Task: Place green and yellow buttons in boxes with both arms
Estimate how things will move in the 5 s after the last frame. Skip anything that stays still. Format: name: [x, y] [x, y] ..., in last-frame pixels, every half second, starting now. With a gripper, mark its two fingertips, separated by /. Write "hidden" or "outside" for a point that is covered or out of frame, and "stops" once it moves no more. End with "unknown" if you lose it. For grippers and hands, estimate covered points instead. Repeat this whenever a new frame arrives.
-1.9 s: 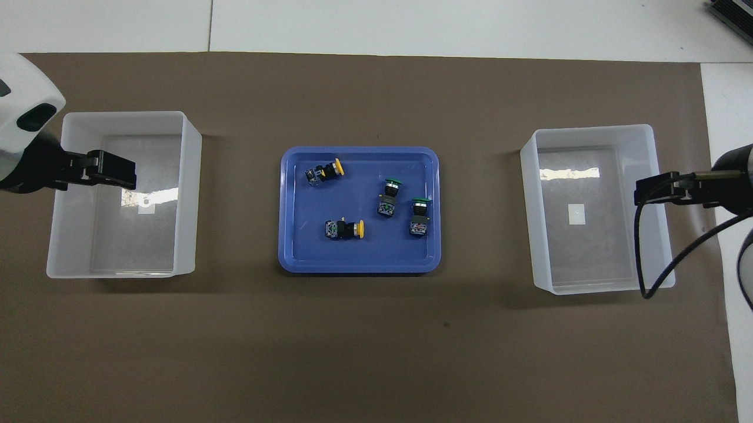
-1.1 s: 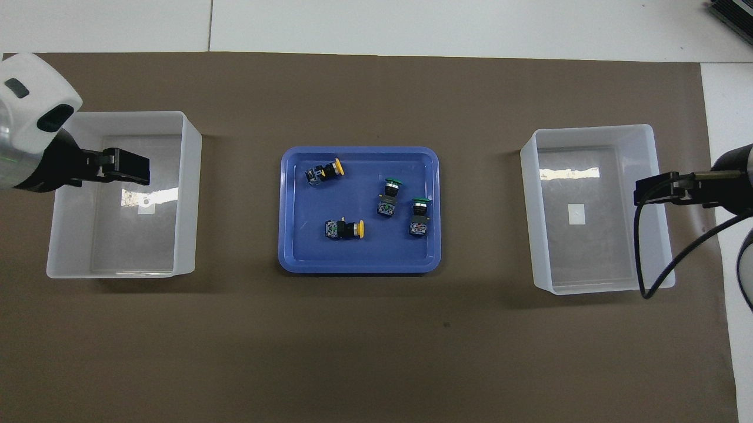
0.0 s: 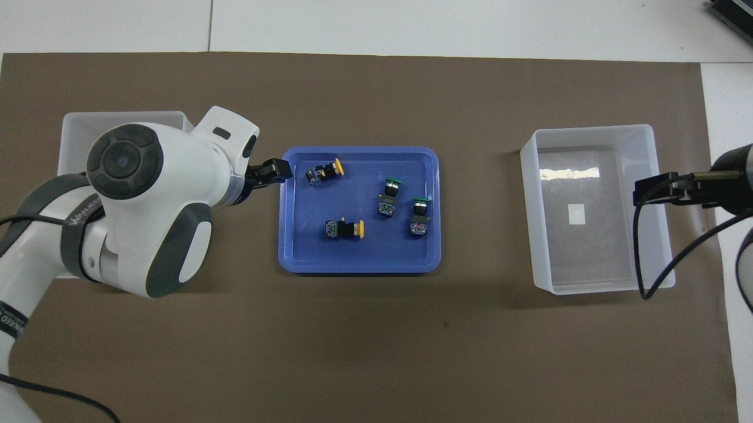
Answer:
yellow button: [345, 229] [345, 229] [345, 229] [345, 229] [345, 229] hidden hidden hidden hidden [190, 147] [137, 153]
robot's left gripper: [279, 176]/[233, 191] [319, 197]/[280, 219] [340, 208]/[312, 240] [344, 204]/[325, 240] [357, 212]/[340, 246] [354, 220]/[347, 235] [349, 219]/[342, 232] [336, 193]/[328, 206] [275, 158]/[265, 171] [201, 147]/[186, 156] [139, 161]/[122, 166]
robot's right gripper: [704, 200]/[639, 199] [703, 208]/[638, 207] [703, 209]/[638, 207] [698, 198]/[634, 196] [667, 183]/[606, 176] [608, 164]/[553, 153] [531, 157]/[483, 140] [471, 164]/[428, 145] [442, 173]/[402, 156] [411, 194]/[374, 182] [403, 198]/[373, 190]

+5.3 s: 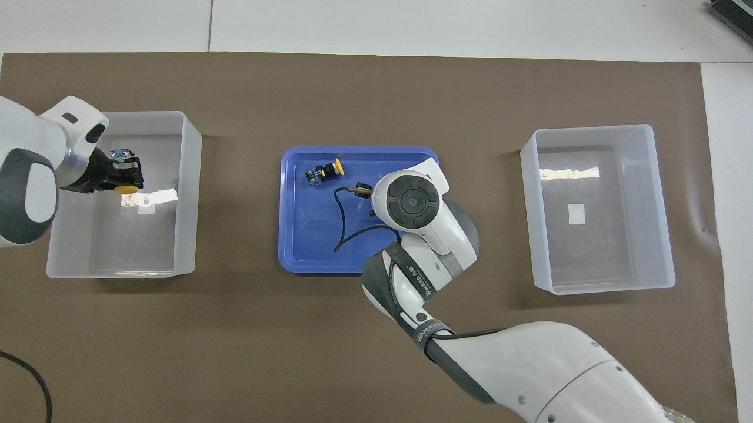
yellow button: [124, 172] [145, 191] [155, 192] [156, 190] [156, 190] [156, 190] hidden [156, 190] stops
green button: hidden hidden [507, 182] [579, 198] [580, 207] [585, 197] [584, 197] [584, 197] [584, 197] hidden [584, 197]
robot's left gripper: [137, 182]/[121, 185] [158, 202]/[143, 204] [165, 200]/[150, 202] [164, 190]/[131, 194] [147, 170]/[110, 172] [212, 165]/[178, 176] [270, 164]/[247, 189] [308, 168]/[300, 199] [323, 179]/[322, 209] [324, 172]/[325, 201] [324, 167]/[326, 196]
robot's right gripper: [395, 198]/[378, 193] [423, 183]/[406, 178] [527, 183]/[506, 178] [591, 195]/[571, 197] [589, 208]/[571, 212] [591, 197]/[574, 201] [594, 194]/[568, 199] [621, 176]/[576, 179] [622, 163]/[572, 160] [537, 159]/[490, 149] [469, 172]/[422, 164]

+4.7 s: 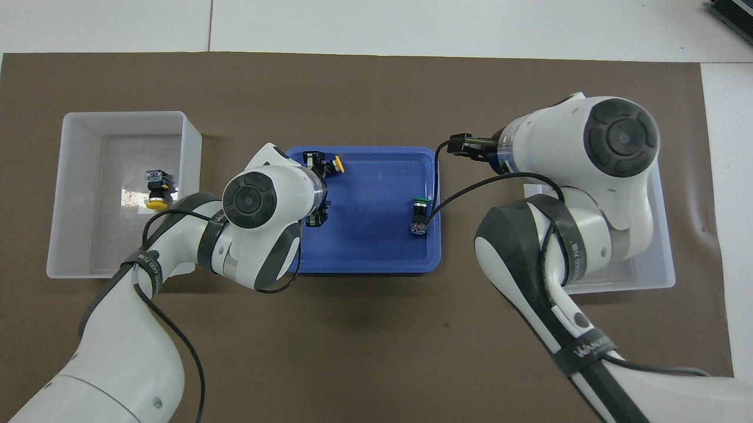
yellow button: [326, 168] [325, 168] [324, 168] [322, 177] [321, 183] [317, 177] [311, 167] [242, 148] [162, 138] [92, 148] [89, 178]
green button: [419, 216] [419, 216] hidden hidden hidden hidden hidden [564, 184] [614, 197] [614, 201] [613, 204]
robot's left gripper: [325, 170]/[326, 199] [322, 164]/[324, 193] [319, 157]/[323, 186] [320, 161]/[324, 188] [323, 174]/[324, 181] [324, 173]/[324, 173] [311, 163]/[311, 163] [244, 142]/[244, 142] [171, 132]/[171, 132] [108, 146]/[108, 146] [107, 179]/[107, 179]
robot's right gripper: [508, 160]/[461, 150] [456, 179]/[411, 173] [431, 207]/[397, 202] [434, 216]/[401, 211] [429, 216]/[397, 212] [421, 215]/[403, 213] [463, 191]/[443, 188] [577, 188]/[555, 187] [629, 198]/[607, 200] [628, 201]/[608, 203] [626, 204]/[606, 205]

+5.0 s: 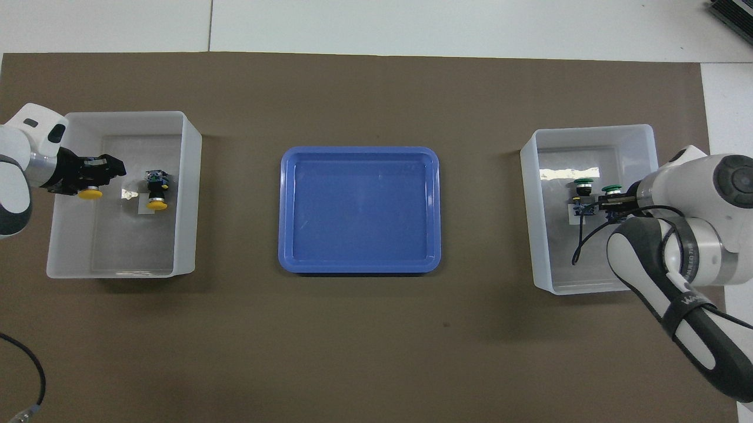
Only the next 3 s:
yellow button: [89, 180] [100, 181] [118, 181] [129, 181] stops
robot's left gripper: [109, 180]/[109, 180] [121, 181]/[115, 183] [122, 174]/[102, 179] [100, 163]/[78, 166] [86, 168]/[62, 169] [80, 184]/[33, 185] [108, 190]/[44, 188]
robot's right gripper: [625, 204]/[606, 205] [623, 204]/[603, 204] [629, 204]/[599, 204] [637, 198]/[601, 199] [654, 184]/[604, 184] [689, 175]/[631, 173] [712, 200]/[649, 197]

